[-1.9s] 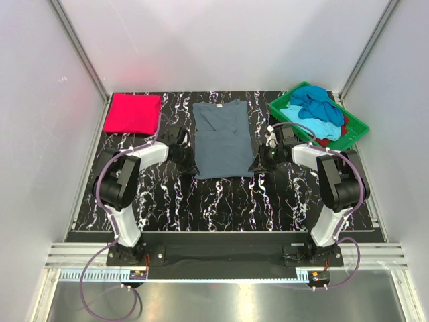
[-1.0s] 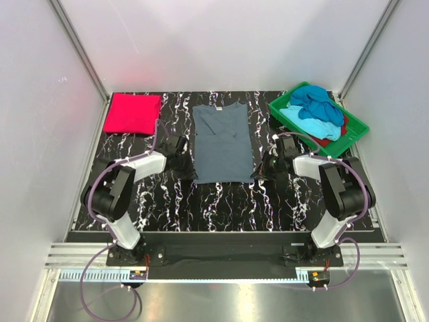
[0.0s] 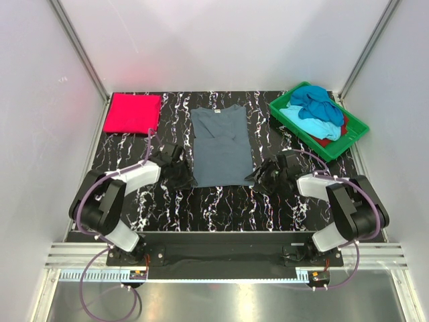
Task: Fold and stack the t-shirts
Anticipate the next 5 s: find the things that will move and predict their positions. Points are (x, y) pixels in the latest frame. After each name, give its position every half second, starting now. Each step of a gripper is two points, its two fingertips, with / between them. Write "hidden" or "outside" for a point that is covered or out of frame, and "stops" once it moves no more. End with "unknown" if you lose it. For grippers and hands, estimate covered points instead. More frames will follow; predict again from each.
grey-blue t-shirt: (222, 147) (222, 147) (222, 147) (226, 155) (229, 160) (227, 148) (227, 142) stops
robot's left gripper: (189, 188)/(197, 184) (192, 186)/(196, 184) (195, 184)/(195, 184) (197, 187)/(197, 187) (199, 182)/(199, 182) (198, 129)/(198, 129) (203, 113)/(203, 113) (195, 118)/(200, 115) (195, 132)/(202, 129) (200, 146)/(206, 144) (204, 149)/(204, 148)
robot's right gripper: (246, 179)/(253, 188) (247, 179)/(253, 186) (252, 184)/(252, 184) (258, 184)/(258, 184) (264, 180)/(264, 180) (257, 136)/(257, 136) (255, 121)/(255, 121) (253, 117)/(265, 122) (250, 134)/(261, 139) (247, 147)/(257, 152) (249, 154)/(256, 158)

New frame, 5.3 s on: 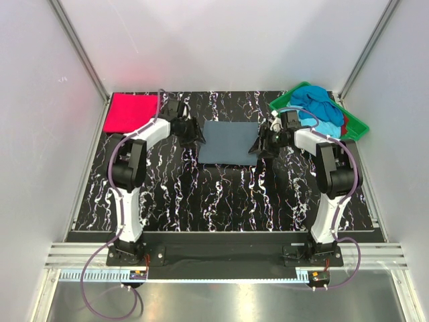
robot's left gripper: (196, 146)/(205, 142) (196, 136)/(206, 132) (209, 133)/(212, 132) (205, 132)/(205, 132) (208, 132)/(208, 132) (208, 134)/(208, 134) (207, 134)/(208, 134) (201, 138)/(206, 134) (201, 138)/(209, 135) (205, 135)/(211, 132) (210, 134)/(210, 134)
robot's right gripper: (249, 152)/(259, 157) (249, 145)/(260, 149) (250, 144)/(261, 148) (254, 145)/(261, 148) (252, 143)/(261, 148) (251, 146)/(253, 148) (248, 154)/(250, 156) (251, 140)/(254, 143) (252, 137)/(255, 140) stops

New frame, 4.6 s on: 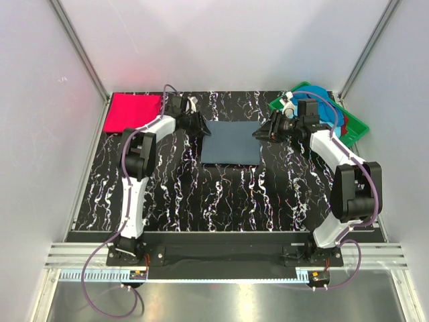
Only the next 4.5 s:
grey-blue t-shirt: (231, 143) (231, 144) (182, 123) (155, 111) (142, 106) (138, 107) (137, 111) (134, 112) stops
robot's left gripper: (206, 135)/(211, 133) (208, 132)/(208, 132) (168, 103)/(168, 103) (141, 84)/(141, 84) (130, 85)/(130, 85) (118, 86)/(118, 86) (103, 97)/(116, 99) (127, 80)/(150, 81) (168, 120)/(189, 125) (169, 139)/(188, 144)
robot's right gripper: (253, 135)/(256, 137) (255, 135)/(258, 138) (255, 135)/(260, 138) (255, 134)/(259, 136) (255, 132)/(259, 135) (255, 133)/(259, 135) (254, 134)/(258, 137) (253, 131)/(264, 139) (265, 132)/(281, 140) (271, 138)/(288, 146)

